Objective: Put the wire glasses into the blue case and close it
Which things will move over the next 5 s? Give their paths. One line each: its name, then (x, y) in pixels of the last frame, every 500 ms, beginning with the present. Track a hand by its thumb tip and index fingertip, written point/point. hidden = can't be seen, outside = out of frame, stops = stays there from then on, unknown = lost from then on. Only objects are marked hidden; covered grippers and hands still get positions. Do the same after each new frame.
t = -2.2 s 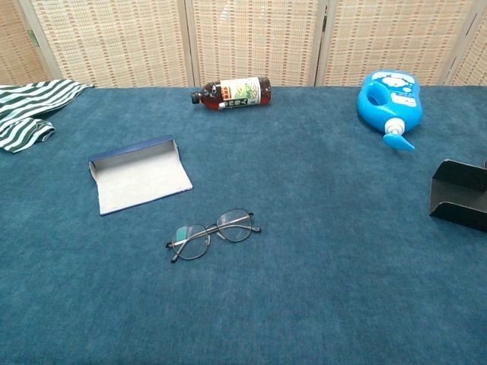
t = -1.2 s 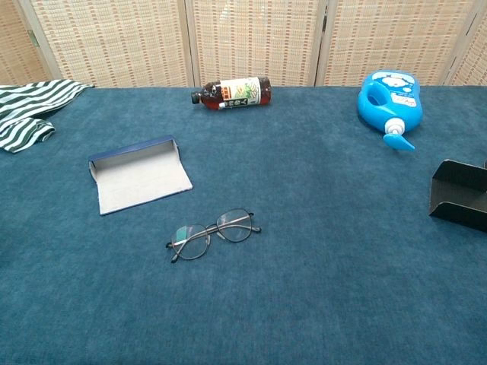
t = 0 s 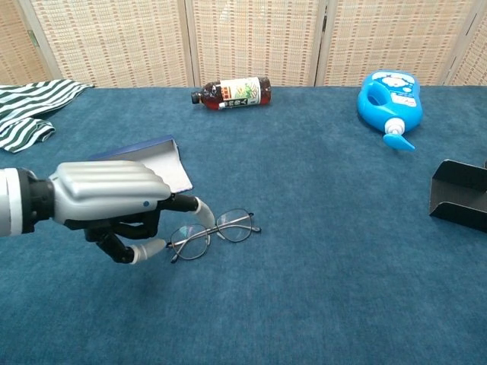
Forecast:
wire-frame glasses: (212, 234) (212, 234) (189, 224) (163, 217) (153, 216) (153, 214) (152, 214) (152, 214) (149, 215) (149, 201) (151, 177)
left robot hand: (165, 243)/(212, 227) (180, 254)/(222, 240) (154, 239)/(192, 227) (137, 219)/(169, 202) (139, 213)/(169, 191) (144, 219)/(176, 197) (151, 217)/(176, 198) (150, 214)/(161, 204) (149, 212)/(152, 207) (148, 198)/(148, 194) (147, 176)/(148, 170)

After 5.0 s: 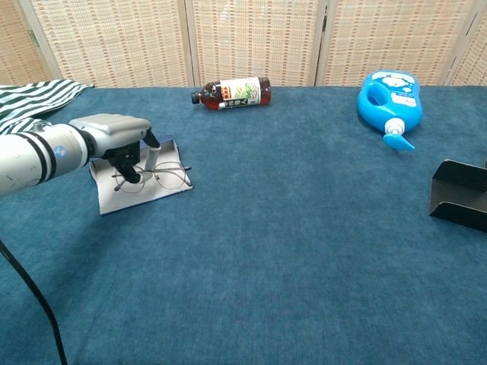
wire-frame glasses: (151, 177) (146, 176) (145, 176) (142, 174) (136, 169) (131, 163) (132, 163) (132, 163) (132, 163) (132, 163) (135, 159)
left robot hand: (147, 176)/(148, 170) (139, 171)/(149, 161) (146, 174)/(166, 143) (145, 172)/(169, 131) (134, 163)/(153, 124) (127, 158)/(148, 117) (132, 175)/(162, 128) (123, 201)/(155, 150) (115, 213)/(147, 160) (114, 216)/(145, 164) (113, 211)/(139, 159)

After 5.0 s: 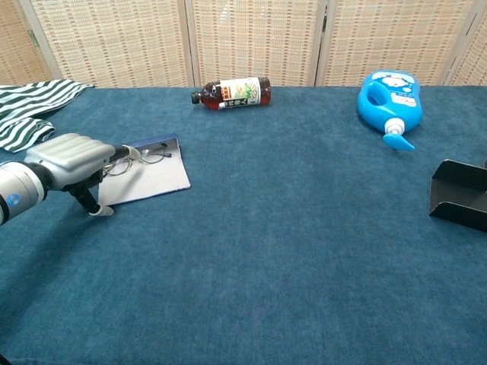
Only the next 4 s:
blue glasses case: (141, 170) (140, 159) (142, 155) (142, 152) (126, 171) (116, 180) stops
left robot hand: (113, 211)/(139, 159) (107, 186)/(122, 153) (116, 172)/(115, 158) (127, 168)/(123, 160) (103, 177)/(99, 169) (92, 175)/(89, 164) (89, 169)/(98, 151) (86, 174)/(109, 146) (97, 186)/(114, 157)

